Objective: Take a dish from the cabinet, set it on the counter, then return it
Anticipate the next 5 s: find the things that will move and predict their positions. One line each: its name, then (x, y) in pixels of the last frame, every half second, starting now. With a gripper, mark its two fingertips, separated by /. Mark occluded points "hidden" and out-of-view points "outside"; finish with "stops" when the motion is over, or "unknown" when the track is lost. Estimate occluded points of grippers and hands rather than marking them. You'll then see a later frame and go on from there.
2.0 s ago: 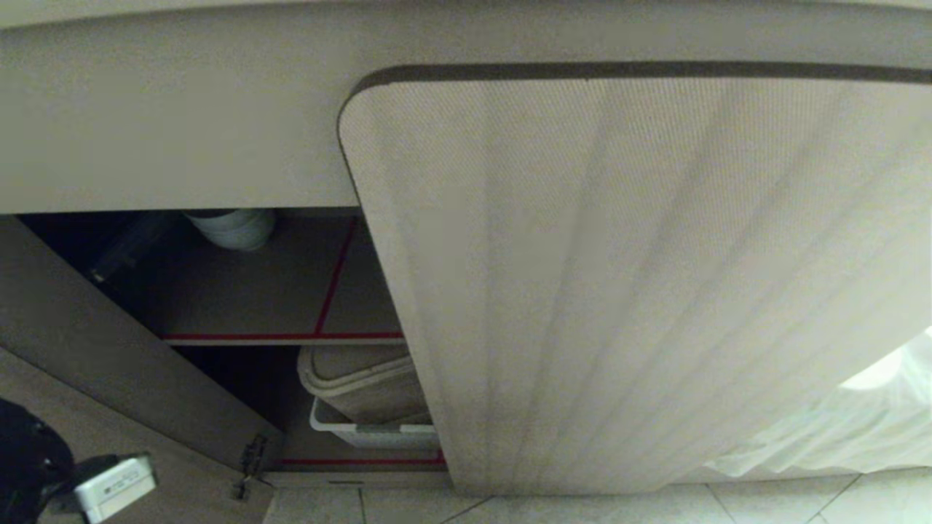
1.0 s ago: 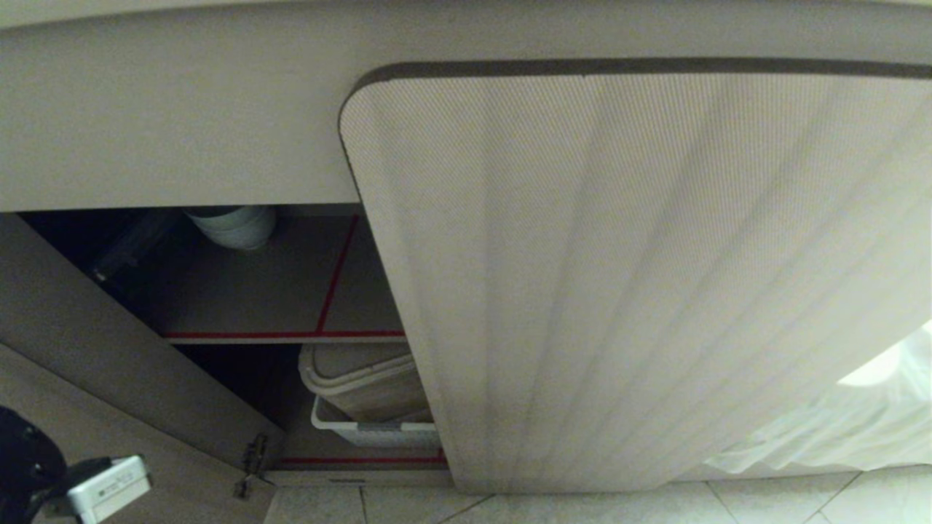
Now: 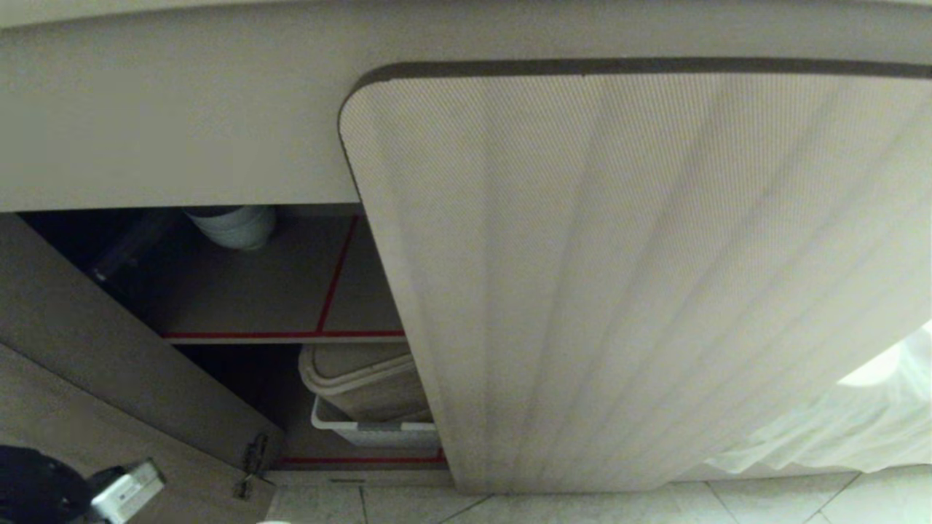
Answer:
white bowl: (272, 523) (280, 512) (288, 502) (298, 474) (300, 440) (297, 411) (297, 383) (294, 363) (305, 345) (308, 333) (306, 323)
robot's left gripper: outside outside outside/(250, 522) (261, 479)/(269, 474) (262, 463)/(268, 457) (262, 436)/(267, 429) (269, 406)/(273, 400) (267, 396)/(272, 389) (278, 376)/(282, 369) (288, 372)/(292, 366) (281, 358)/(285, 352)

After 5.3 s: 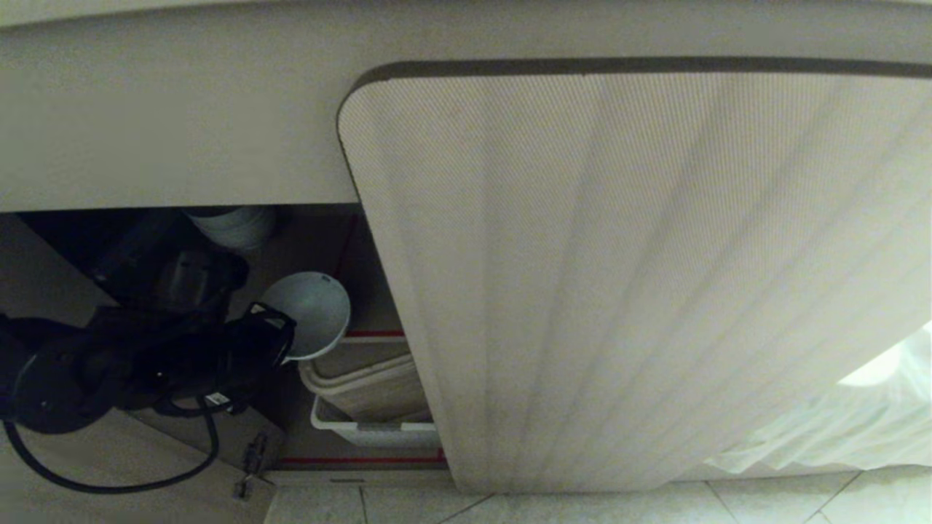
white bowl: (304, 316) (308, 302) (306, 296) (303, 291) (303, 287) (307, 290) (311, 292) (316, 287) stops
robot's left gripper: (280, 350)/(284, 344) (286, 336)/(289, 330) (285, 326)/(287, 320) (281, 324)/(284, 318) (282, 319)/(285, 313) (284, 323)/(287, 317) (291, 326)/(294, 320) (297, 321)/(300, 315) stops

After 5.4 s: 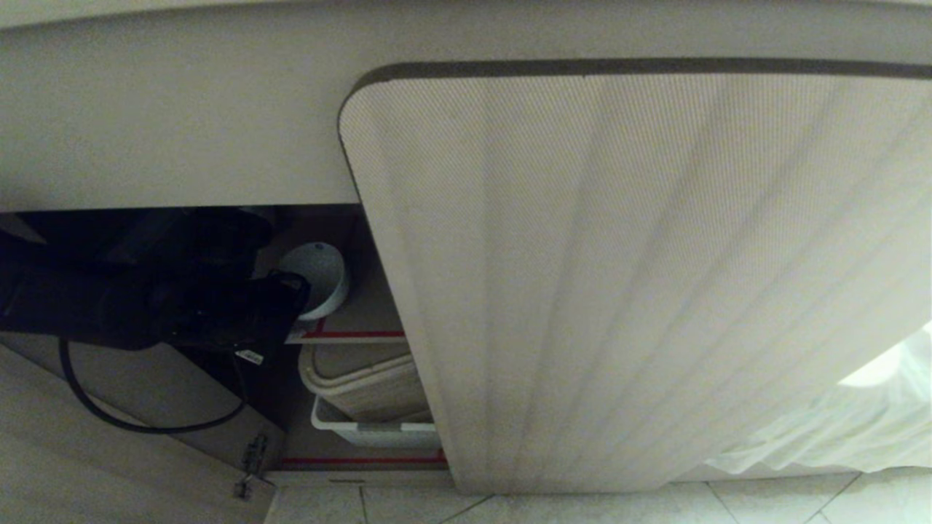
robot's left gripper: (294, 328)/(304, 306) (287, 338)/(308, 293) (275, 344)/(302, 291) (261, 347)/(298, 291) (259, 333)/(299, 277) (250, 319)/(298, 268) (234, 312)/(291, 268) (226, 310)/(294, 278) (227, 316)/(301, 293) (228, 315)/(302, 292) (223, 306)/(298, 283)

